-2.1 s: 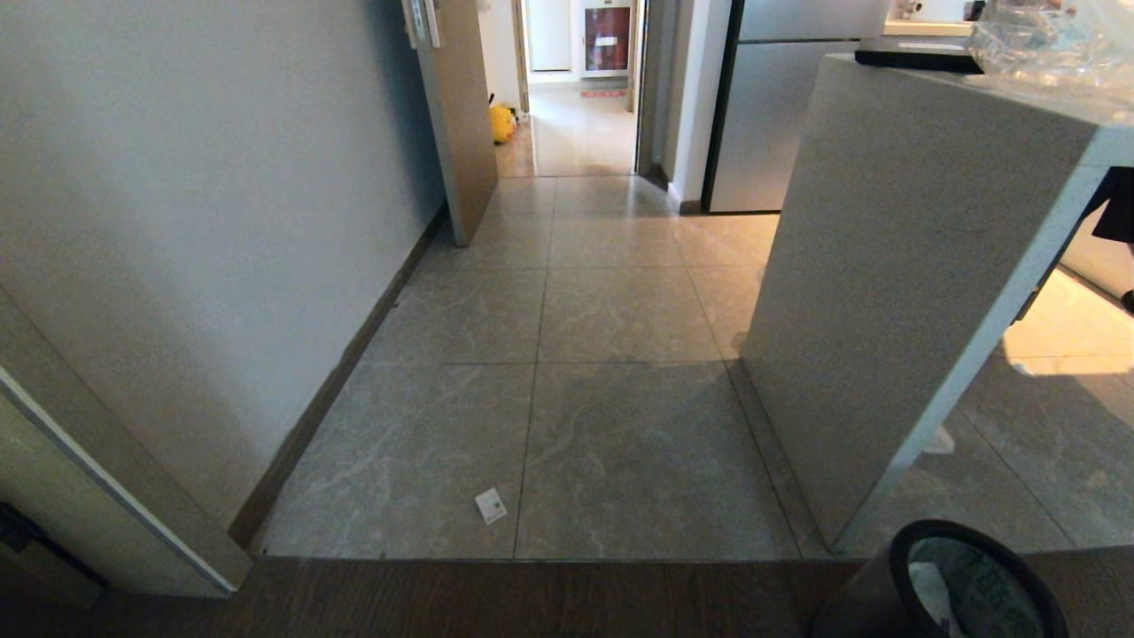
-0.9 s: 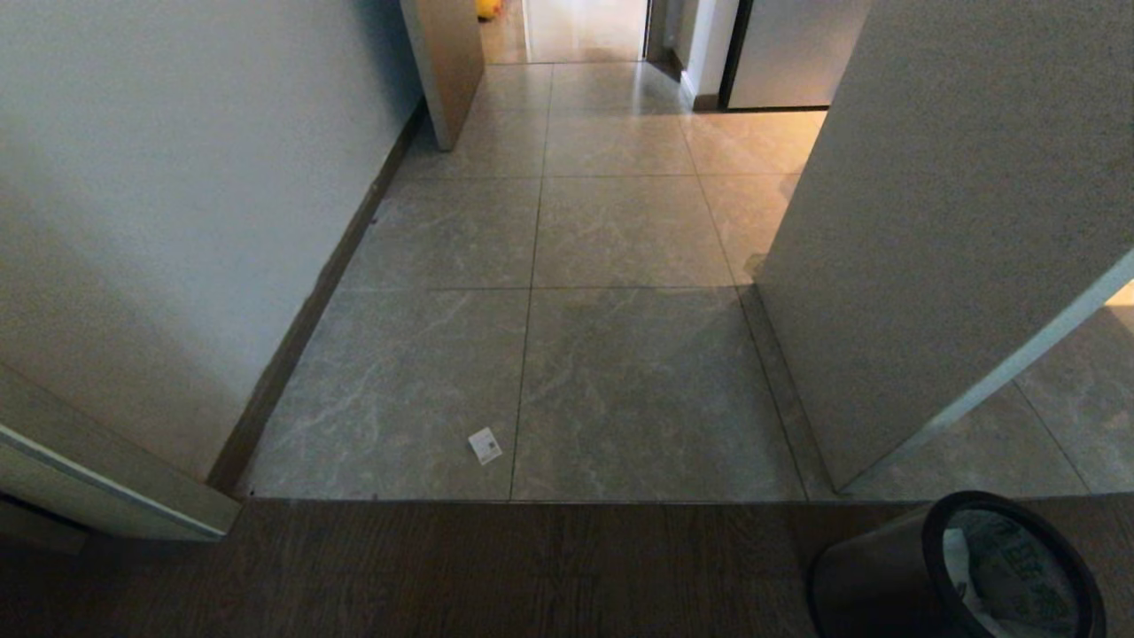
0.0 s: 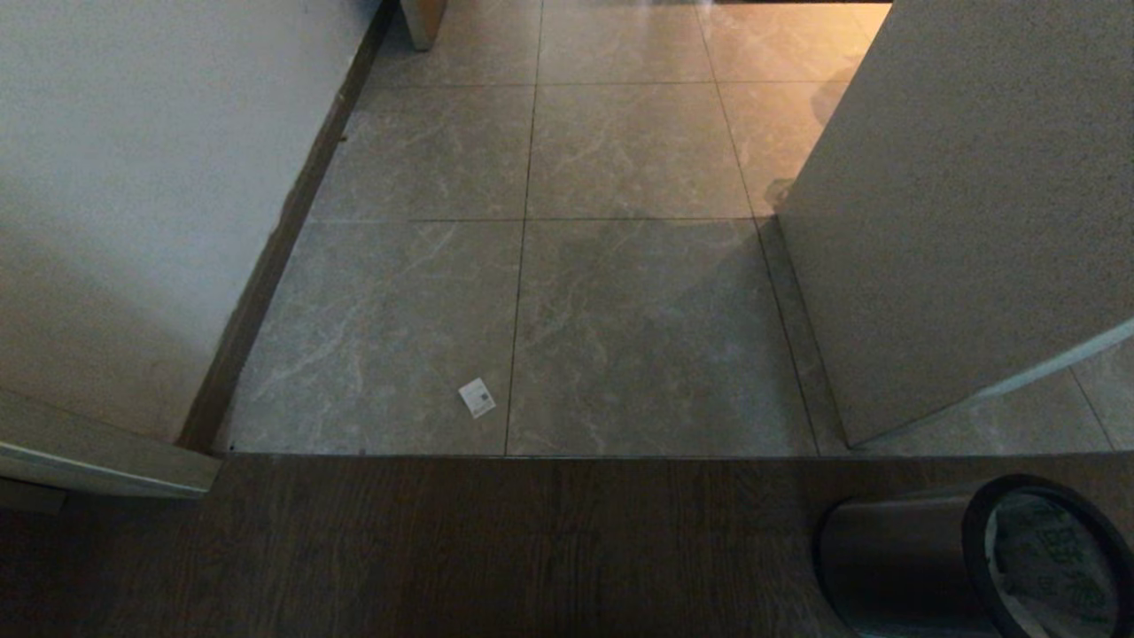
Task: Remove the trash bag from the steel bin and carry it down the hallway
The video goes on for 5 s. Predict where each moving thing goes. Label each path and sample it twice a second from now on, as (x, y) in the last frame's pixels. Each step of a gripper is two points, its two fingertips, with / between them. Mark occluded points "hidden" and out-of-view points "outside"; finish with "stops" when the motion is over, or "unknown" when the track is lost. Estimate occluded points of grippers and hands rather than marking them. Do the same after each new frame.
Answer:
white trash bag with green print: (1047, 567) (1063, 564) (1063, 564) (1063, 564) (1063, 564) (1063, 564) (1063, 564) (1063, 564) (1063, 564) (1063, 563) (1069, 555)
robot gripper: outside outside outside outside outside (1093, 551)/(1096, 538) (1086, 560)/(1087, 546) (1087, 554)/(1088, 541) (1089, 550)/(1090, 538) (1095, 559)/(1095, 546) (1116, 565)/(1117, 553)

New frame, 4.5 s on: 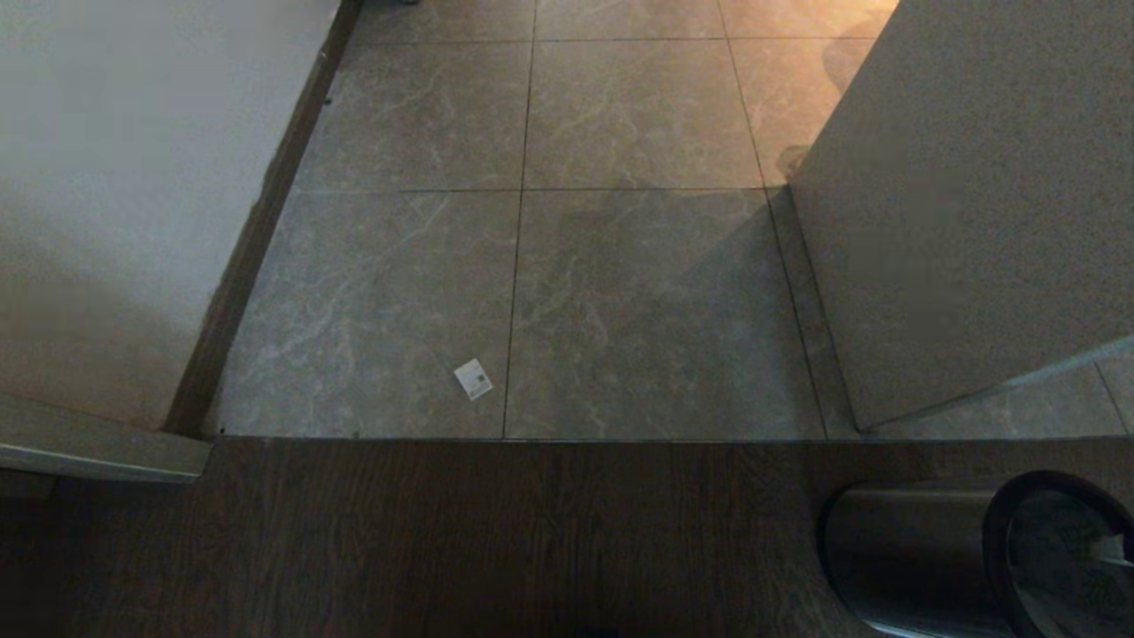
steel bin outer sleeve with black rim: (980, 564) (984, 555) (996, 546) (1017, 538) (1031, 529) (1054, 519) (1063, 514) (1066, 512) (1084, 514) (1092, 515) (1104, 512)
white trash bag with green print: (1063, 564) (1069, 556) (1077, 550) (1090, 546) hidden hidden hidden (1045, 544) stops
robot gripper: (1093, 558)/(1093, 546) (1114, 565)/(1115, 552) (1127, 569)/(1129, 556) outside outside outside outside outside outside outside outside

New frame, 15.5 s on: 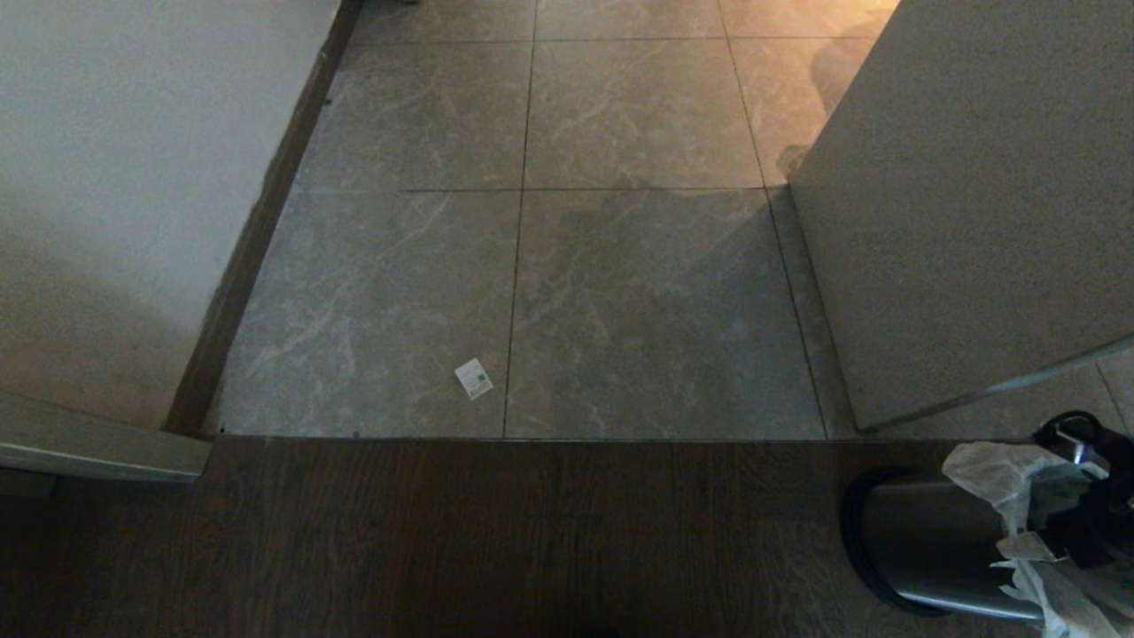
robot gripper: (1001, 553)/(999, 541) (1021, 561)/(1021, 549) (1025, 568)/(1024, 555) (1021, 569)/(1020, 556) (1015, 569)/(1015, 556) (1021, 567)/(1021, 555) (1021, 568)/(1021, 556) (1019, 572)/(1018, 560) (1019, 571)/(1017, 558) (1021, 561)/(1021, 549) (1027, 555)/(1027, 543)

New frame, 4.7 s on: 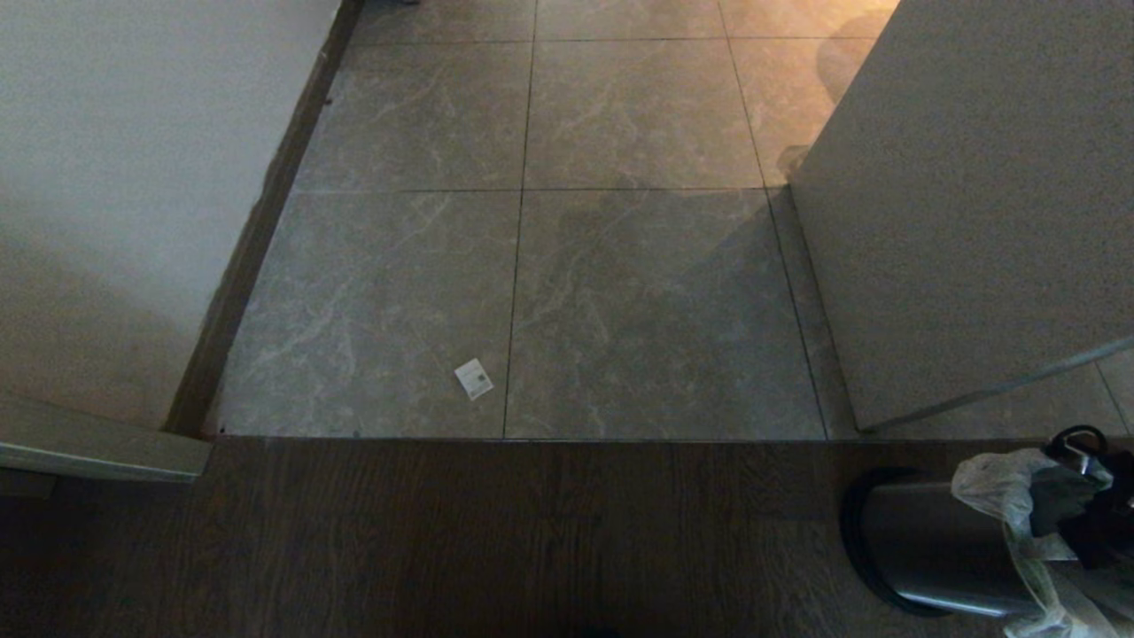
robot gripper: (1022, 556)/(1022, 544) (1030, 554)/(1030, 543) (1078, 541)/(1077, 530) (1092, 555)/(1089, 543) (1063, 555)/(1060, 542) (1025, 551)/(1022, 537) (1003, 539)/(1002, 525) (1011, 520)/(1011, 506) (1043, 512)/(1043, 498) outside outside

